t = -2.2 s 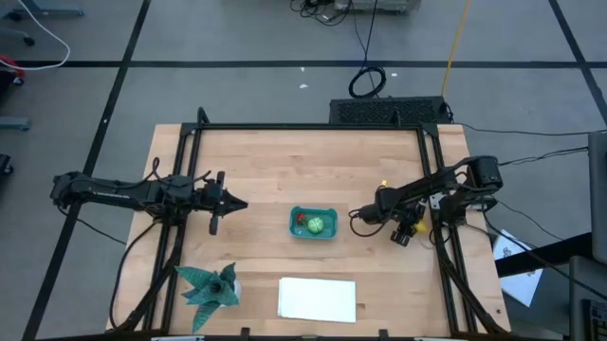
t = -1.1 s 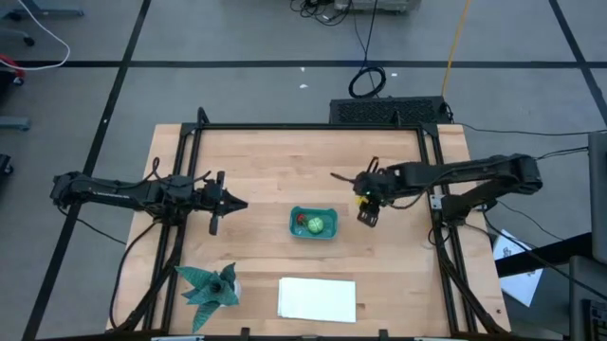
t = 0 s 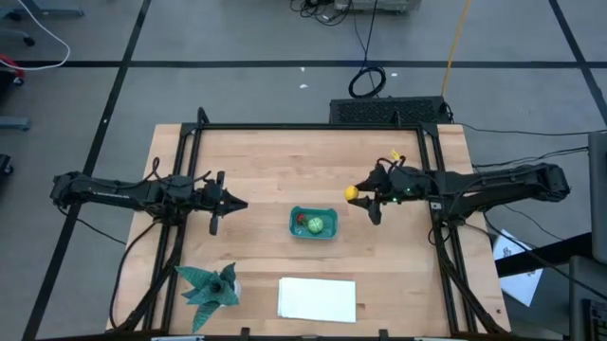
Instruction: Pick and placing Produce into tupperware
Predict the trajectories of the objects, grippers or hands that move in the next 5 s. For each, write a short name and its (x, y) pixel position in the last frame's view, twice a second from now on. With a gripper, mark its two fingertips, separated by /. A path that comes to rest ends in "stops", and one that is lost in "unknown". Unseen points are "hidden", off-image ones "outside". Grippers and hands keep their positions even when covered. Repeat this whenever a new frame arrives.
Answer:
yellow lemon: (352, 193) (343, 185) (337, 177) (329, 171) (321, 175) (320, 184) (324, 193) (327, 203) (330, 207) (328, 207) (321, 206)
robot's right gripper: (348, 198)/(350, 189) (346, 187)/(348, 177) (346, 175)/(348, 163) (326, 178)/(327, 166) (319, 182)/(319, 170) (317, 190)/(319, 178) (321, 201)/(322, 190) (325, 208)/(327, 197) (329, 212)/(330, 202) (327, 213)/(328, 202) (320, 212)/(320, 202)

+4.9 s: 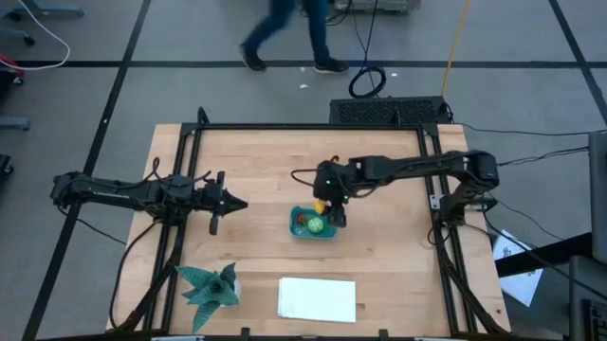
yellow lemon: (321, 206) (323, 209) (322, 214) (323, 219) stops
robot's right gripper: (321, 213)/(321, 202) (326, 215)/(325, 205) (326, 219)/(323, 209) (327, 226)/(323, 216) (328, 229)/(324, 220) (330, 230)/(326, 221) (330, 227)/(326, 218) stops

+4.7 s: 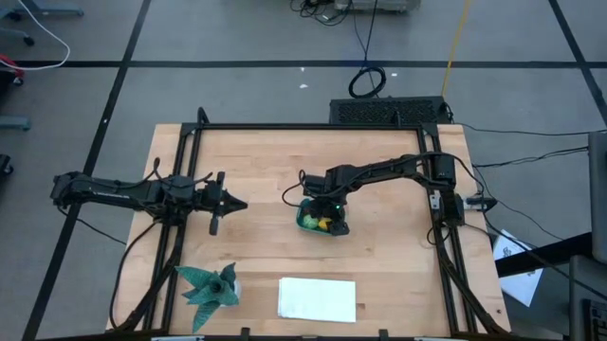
yellow lemon: (325, 224) (325, 223) (330, 216) (332, 218) (332, 216) (331, 218) (334, 219) stops
robot's right gripper: (334, 229)/(330, 219) (334, 230)/(331, 218) (333, 224)/(330, 210) (336, 224)/(333, 210) (333, 222)/(331, 209) (334, 219)/(331, 206) (333, 214)/(332, 210) (337, 213)/(337, 213) (335, 212)/(335, 212) (328, 188)/(328, 188) (343, 172)/(343, 172)

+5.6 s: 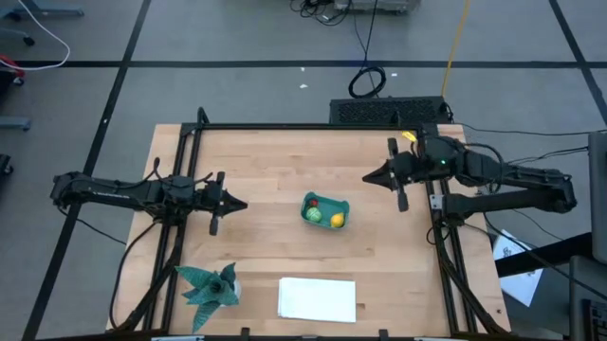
robot's left gripper: (248, 206)/(248, 207) (247, 200)/(247, 201) (239, 196)/(239, 197) (236, 189)/(236, 191) (237, 187)/(238, 189) (238, 184)/(238, 185) (248, 179)/(249, 180) (252, 181)/(252, 183) (252, 180)/(252, 182) (258, 181)/(258, 182) (267, 181)/(267, 182)
robot's right gripper: (363, 177)/(363, 177) (373, 181)/(373, 181) (377, 185)/(377, 185) (379, 185)/(379, 185) (379, 187)/(379, 187) (375, 189)/(375, 189) (370, 188)/(370, 188) (362, 189)/(362, 189) (358, 202)/(358, 202) (354, 210)/(354, 210) (353, 214)/(353, 214)

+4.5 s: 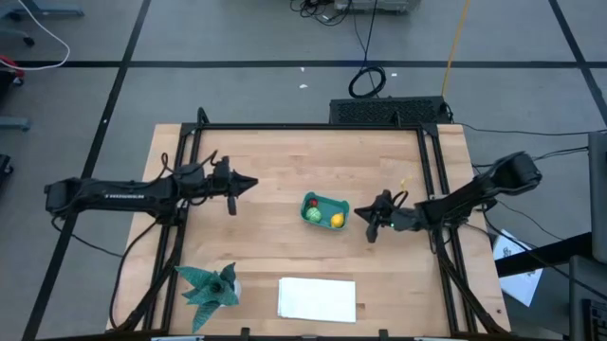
yellow lemon: (338, 220) (338, 220) (338, 220) (338, 220) (338, 220) (338, 220) (335, 220) (327, 219) (321, 212) stops
green round vegetable: (314, 215) (314, 215) (314, 215) (314, 215) (314, 215) (314, 215) (312, 214) (307, 211) (304, 208) stops
robot's left gripper: (258, 181)/(258, 182) (267, 181)/(267, 182) (281, 188)/(281, 189) (288, 195)/(288, 196) (290, 198)/(290, 199) (290, 200)/(290, 201) (301, 199)/(301, 200) (305, 196)/(305, 197) (304, 193)/(304, 194) (298, 188)/(299, 190) (293, 193)/(294, 194)
robot's right gripper: (354, 210)/(354, 210) (353, 214)/(353, 214) (353, 215)/(353, 215) (353, 215)/(353, 215) (353, 215)/(353, 215) (352, 215)/(352, 215) (352, 214)/(352, 214) (352, 214)/(352, 214) (347, 217)/(347, 217) (346, 222)/(346, 222) (340, 226)/(340, 226)

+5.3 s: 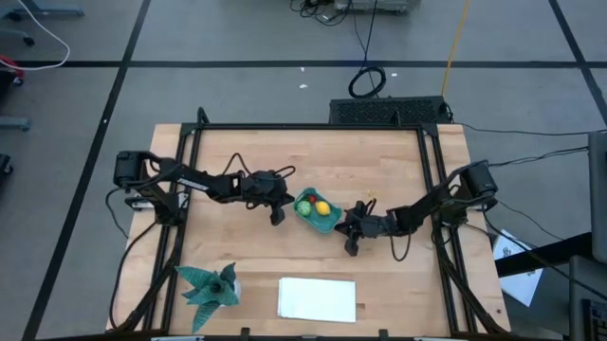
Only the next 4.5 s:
yellow lemon: (322, 207) (323, 211) (325, 215) (326, 220) (328, 226) stops
green round vegetable: (303, 207) (303, 212) (303, 217) (304, 223) (306, 227) (315, 228) stops
red strawberry: (311, 199) (309, 201) (305, 206) (302, 211) (302, 214) stops
robot's left gripper: (295, 199)/(295, 201) (295, 206)/(295, 207) (295, 213)/(295, 214) (294, 219)/(295, 220) stops

